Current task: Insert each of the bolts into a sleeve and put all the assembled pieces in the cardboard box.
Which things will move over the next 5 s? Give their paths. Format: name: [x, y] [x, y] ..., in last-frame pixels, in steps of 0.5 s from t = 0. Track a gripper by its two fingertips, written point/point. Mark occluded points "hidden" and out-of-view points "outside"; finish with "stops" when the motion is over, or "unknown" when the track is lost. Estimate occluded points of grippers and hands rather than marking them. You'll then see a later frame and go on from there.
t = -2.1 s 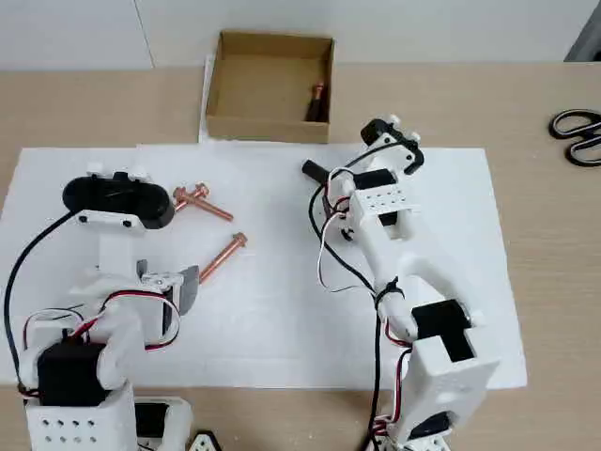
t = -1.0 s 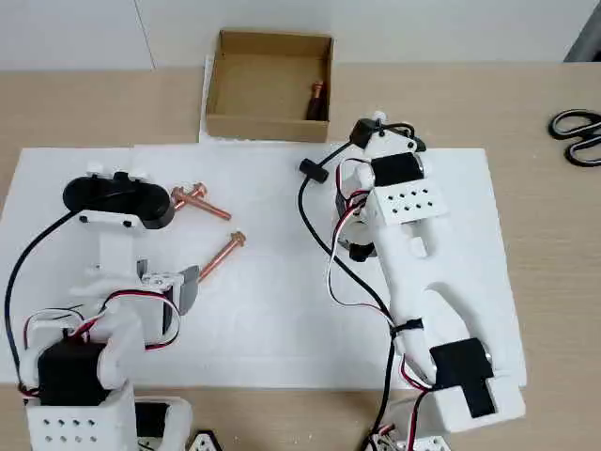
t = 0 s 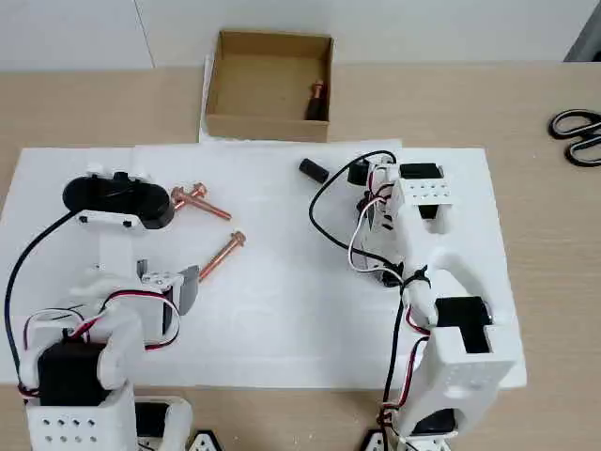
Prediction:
left gripper: [144, 261]/[196, 267] [144, 261]/[196, 267] [144, 261]/[196, 267] [144, 261]/[196, 267] [144, 261]/[196, 267] [144, 259]/[196, 265] [148, 243]/[199, 251] [166, 224]/[212, 234] [179, 225]/[220, 237] [192, 226]/[229, 239] [204, 229]/[235, 242]
right gripper: [392, 264]/[399, 237] [392, 264]/[399, 239] [392, 262]/[396, 247] [392, 262]/[396, 248] [394, 262]/[399, 248] [399, 240]/[406, 228] [409, 219]/[422, 211] [416, 225]/[429, 218] stops

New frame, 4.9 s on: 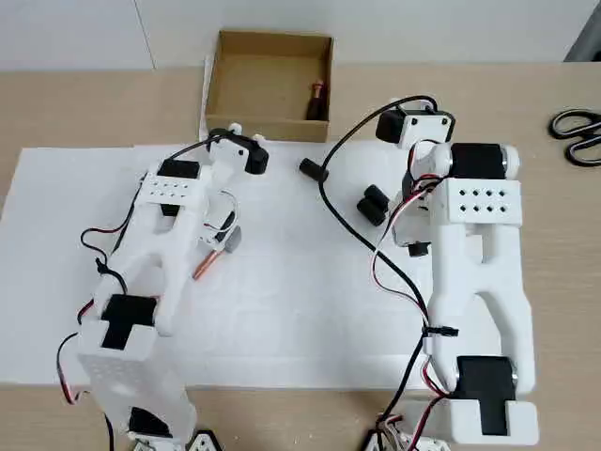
copper bolt: [217, 255] [213, 252] [213, 251] [205, 242] [184, 218] [183, 201] [214, 195] [259, 205] [273, 218] [278, 223] [280, 225]
black sleeve: hidden hidden hidden hidden hidden [406, 266] [347, 263] [312, 265] [301, 271] [299, 271] [297, 276]
left gripper: [203, 227]/[236, 241] [210, 234]/[230, 245] [213, 235]/[229, 245] [205, 228]/[219, 235] [178, 209]/[195, 213] [175, 195]/[194, 196] [205, 189]/[226, 189] [250, 197]/[270, 198] [264, 210]/[285, 212] [269, 215]/[289, 216] [270, 217]/[291, 218]
right gripper: [417, 225]/[430, 218] [417, 225]/[430, 218] [417, 225]/[430, 218] [417, 234]/[432, 227] [418, 256]/[438, 250] [395, 268]/[417, 262] [336, 265]/[357, 257] [300, 268]/[321, 259] [289, 273]/[311, 264] [286, 274]/[308, 265] [285, 281]/[307, 270]

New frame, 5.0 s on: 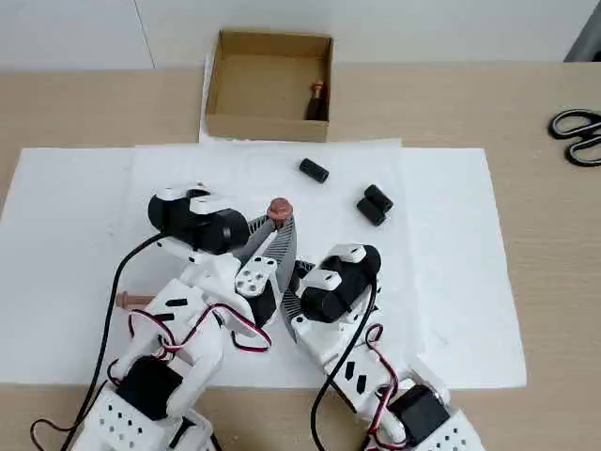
copper bolt: [280, 225] [281, 238] [283, 252] [286, 262] [291, 270] [335, 267] [344, 196] hidden hidden hidden hidden
black sleeve: [297, 276] [297, 277] [297, 279] [297, 279] [298, 280] [336, 275] [343, 207] hidden hidden hidden hidden
left gripper: [270, 217]/[291, 218] [272, 232]/[292, 233] [273, 248]/[292, 248] [264, 253]/[293, 258] [249, 253]/[294, 265] [147, 264]/[199, 268] [119, 265]/[173, 267] stops
right gripper: [285, 281]/[307, 270] [285, 282]/[307, 271] [285, 283]/[307, 272] [286, 284]/[307, 272] [286, 284]/[308, 272] [325, 276]/[346, 268] [331, 208]/[354, 200] [296, 72]/[315, 64] [282, 70]/[300, 64] [280, 97]/[297, 90] [275, 96]/[308, 84]

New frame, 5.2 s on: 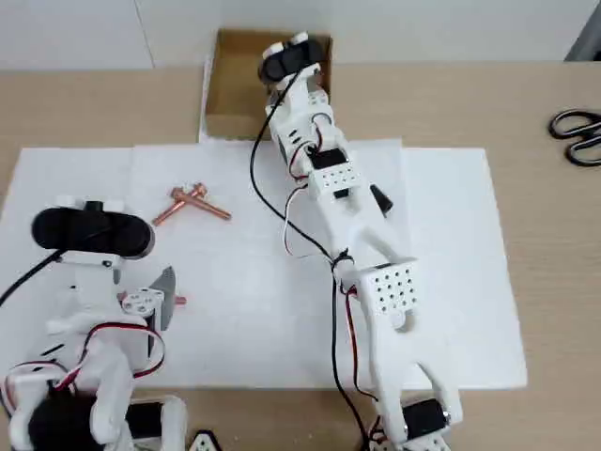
copper bolt: [150, 301] [150, 301] [150, 301] [150, 301] [150, 301] [150, 301] [150, 301] [150, 301] [150, 301] [150, 301] [137, 300]
right gripper: [273, 96]/[312, 82] [273, 53]/[312, 39] [343, 56]/[386, 48] [398, 61]/[445, 57] [387, 112]/[429, 102] [366, 204]/[395, 180] [356, 222]/[381, 192] [358, 210]/[384, 182] [358, 219]/[381, 192] [359, 223]/[377, 199] [350, 229]/[368, 205]

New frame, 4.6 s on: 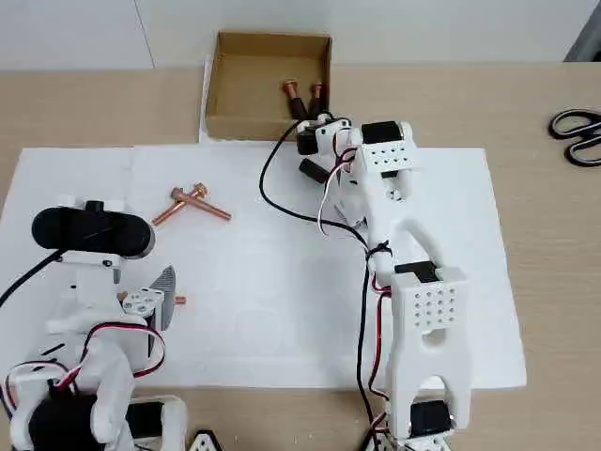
copper bolt: [150, 301] [134, 300] [134, 300] [134, 300] [134, 300] [134, 300] hidden [134, 300] stops
white paper sheet: [269, 263] [255, 268] stops
left gripper: [118, 265]/[172, 267] [118, 265]/[172, 267] [118, 265]/[172, 267] [118, 265]/[172, 267] [118, 265]/[172, 267] [118, 265]/[172, 267] [121, 258]/[172, 258] [121, 267]/[166, 252] [113, 302]/[147, 275] [122, 313]/[153, 282] [117, 313]/[144, 281]
right gripper: [360, 224]/[377, 200] [347, 230]/[366, 207] [349, 232]/[365, 205] [351, 238]/[364, 210] [353, 238]/[360, 224] [353, 237]/[360, 223] [352, 212]/[363, 201] [354, 225]/[364, 213] stops

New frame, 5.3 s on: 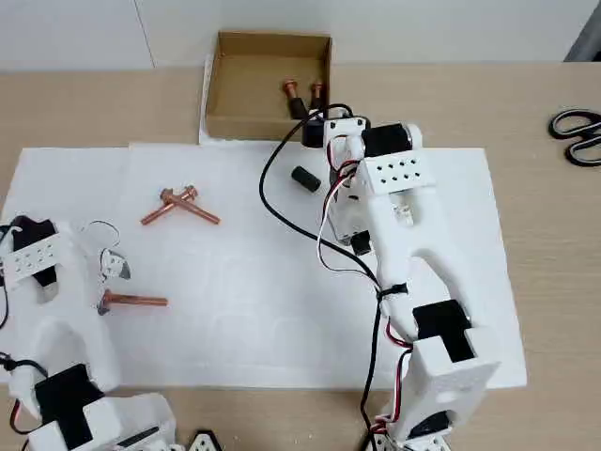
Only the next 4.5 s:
copper bolt: [134, 300] [134, 301] [124, 292] [112, 281] [100, 271] [156, 208] [231, 193] [247, 186] [266, 166] [290, 125]
left gripper: [103, 311]/[129, 276] [104, 311]/[118, 290] [98, 298]/[109, 281] [90, 281]/[102, 266] [83, 264]/[94, 252] [144, 199]/[158, 191] [221, 180]/[238, 177] [237, 171]/[255, 168] [257, 152]/[276, 151] [283, 118]/[303, 119]
right gripper: [354, 225]/[364, 213] [354, 225]/[364, 213] [354, 225]/[364, 213] [354, 225]/[364, 213] [354, 225]/[364, 213] [357, 200]/[373, 192] [365, 235]/[384, 228] [354, 233]/[375, 225] [344, 237]/[366, 229] [336, 250]/[360, 243]

